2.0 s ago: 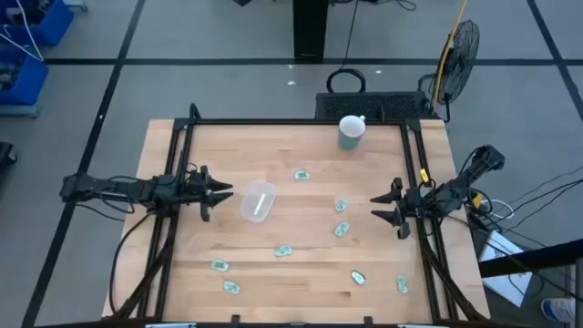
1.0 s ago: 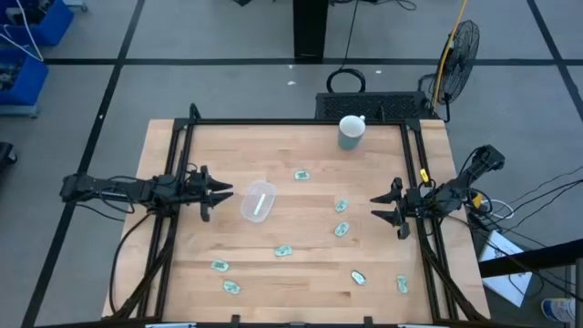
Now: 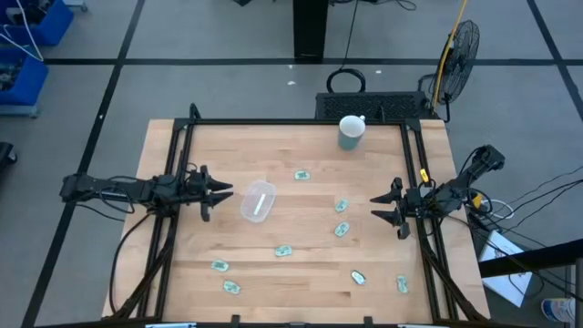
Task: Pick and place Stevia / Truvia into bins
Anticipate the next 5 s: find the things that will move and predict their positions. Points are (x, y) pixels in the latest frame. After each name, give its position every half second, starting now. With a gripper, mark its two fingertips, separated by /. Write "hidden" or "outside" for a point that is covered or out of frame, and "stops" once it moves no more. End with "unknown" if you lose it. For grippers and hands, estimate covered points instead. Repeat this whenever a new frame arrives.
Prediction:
green sweetener packet: (342, 206) (342, 206) (342, 206) (342, 206) (342, 206) (340, 204) (315, 200) (284, 197) (266, 197) stops
robot's left gripper: (233, 186)/(233, 193) (232, 186)/(233, 192) (221, 160)/(223, 166) (224, 147)/(228, 153) (258, 143)/(262, 149) (263, 147)/(267, 154) (258, 139)/(264, 145) (234, 121)/(241, 126) (234, 130)/(241, 136) (248, 151)/(252, 158) (248, 151)/(252, 158)
robot's right gripper: (370, 213)/(370, 202) (370, 213)/(370, 202) (370, 212)/(370, 202) (359, 197)/(361, 186) (347, 206)/(351, 198) (342, 204)/(346, 197) (321, 201)/(321, 201) (269, 195)/(269, 195) (266, 190)/(266, 187) (291, 174)/(293, 167) (307, 181)/(309, 175)

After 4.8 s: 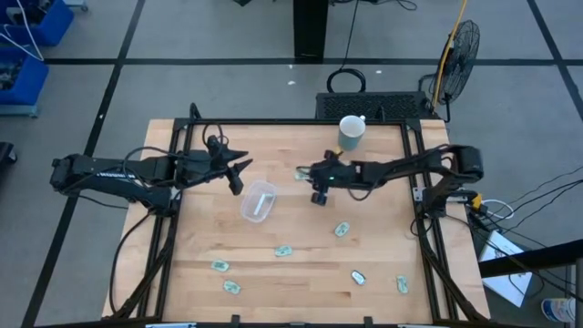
green sweetener packet: (302, 175) (302, 175) (302, 175) (299, 173) (287, 181) (285, 180) (285, 178) (282, 179) (272, 184) (259, 190) (266, 194)
robot's left gripper: (248, 153)/(252, 159) (248, 146)/(252, 153) (248, 146)/(252, 152) (257, 160)/(260, 167) (272, 174)/(274, 181) (277, 171)/(281, 183) (280, 177)/(282, 183) (282, 177)/(282, 178) (251, 189)/(251, 190) (251, 198)/(252, 200) (268, 181)/(268, 183)
robot's right gripper: (305, 179)/(307, 173) (300, 178)/(303, 172) (306, 178)/(308, 173) (301, 176)/(301, 176) (293, 179)/(293, 179) (291, 179)/(291, 179) (290, 178)/(290, 178) (292, 176)/(292, 175) (300, 174)/(304, 167) (303, 189)/(305, 181) (331, 226)/(332, 217)

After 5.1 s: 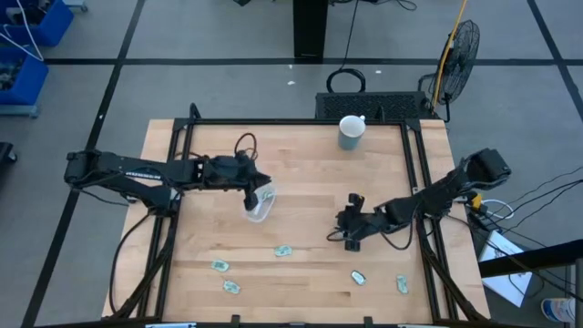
green sweetener packet: (342, 229) (342, 229) (343, 226) (324, 205) (305, 192) (300, 190) (298, 190) (292, 191) (264, 198) (259, 202) hidden
robot's left gripper: (270, 177)/(271, 180) (270, 176)/(271, 179) (269, 175)/(270, 178) (272, 178)/(273, 181) (284, 179)/(286, 191) (291, 178)/(293, 192) (294, 185)/(295, 193) (291, 190)/(292, 191) (254, 198)/(255, 199) (256, 208)/(257, 210) (261, 199)/(262, 207)
robot's right gripper: (335, 228)/(336, 218) (341, 226)/(343, 218) (348, 222)/(350, 218) (321, 203)/(321, 203) (306, 188)/(306, 188) (298, 184)/(298, 184) (296, 183)/(296, 183) (295, 189)/(296, 183) (300, 194)/(302, 185) (303, 201)/(305, 192) (305, 233)/(303, 221)

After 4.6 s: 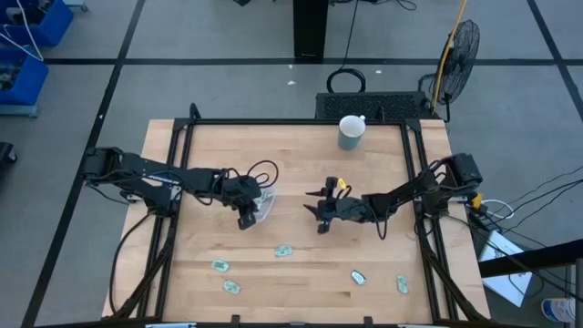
green sweetener packet: (283, 251) (283, 251) (283, 250) (283, 250) (285, 239) (287, 233) (286, 233) (286, 234) (287, 221) (288, 195) (290, 197)
robot's left gripper: (257, 207)/(258, 211) (265, 197)/(266, 204) (273, 179)/(274, 186) (272, 179)/(274, 186) (273, 186)/(275, 193) (278, 189)/(279, 196) stops
robot's right gripper: (303, 205)/(305, 194) (305, 237)/(303, 224) (288, 251)/(286, 241) (290, 250)/(289, 245) (295, 206)/(295, 206) (288, 216)/(288, 216) (289, 226)/(290, 217) (290, 229)/(290, 223) (290, 220)/(290, 219) (290, 192)/(290, 192) (288, 186)/(288, 186)

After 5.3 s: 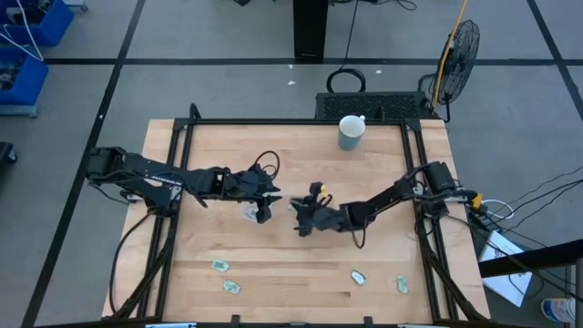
robot's right gripper: (290, 201)/(291, 198) (297, 210)/(299, 202) (302, 207)/(302, 205) (294, 203)/(294, 203) (297, 208)/(297, 206) (298, 209)/(299, 202) (298, 205)/(298, 204) (292, 200)/(292, 200) (295, 211)/(295, 207) (295, 212)/(296, 205) (294, 204)/(294, 204)

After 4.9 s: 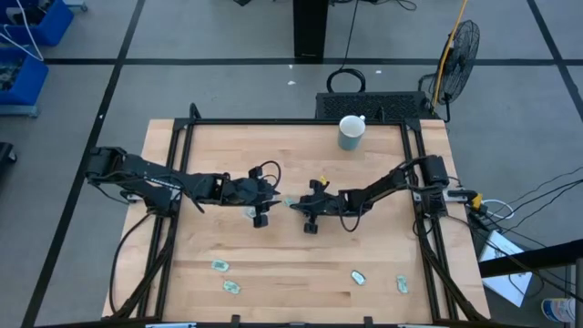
green sweetener packet: (290, 202) (285, 196) (270, 200) (262, 200) stops
robot's left gripper: (280, 194)/(281, 201) (279, 196)/(279, 203) (272, 164)/(276, 170) (260, 151)/(265, 158) (259, 157)/(263, 164) (226, 224)/(227, 230) (215, 256)/(217, 262) stops
robot's right gripper: (295, 205)/(295, 204) (290, 202)/(290, 202) (275, 204)/(275, 204) (264, 204)/(264, 204) (264, 204)/(265, 197) (270, 211)/(270, 204) (278, 212)/(278, 205) (271, 210)/(271, 203) stops

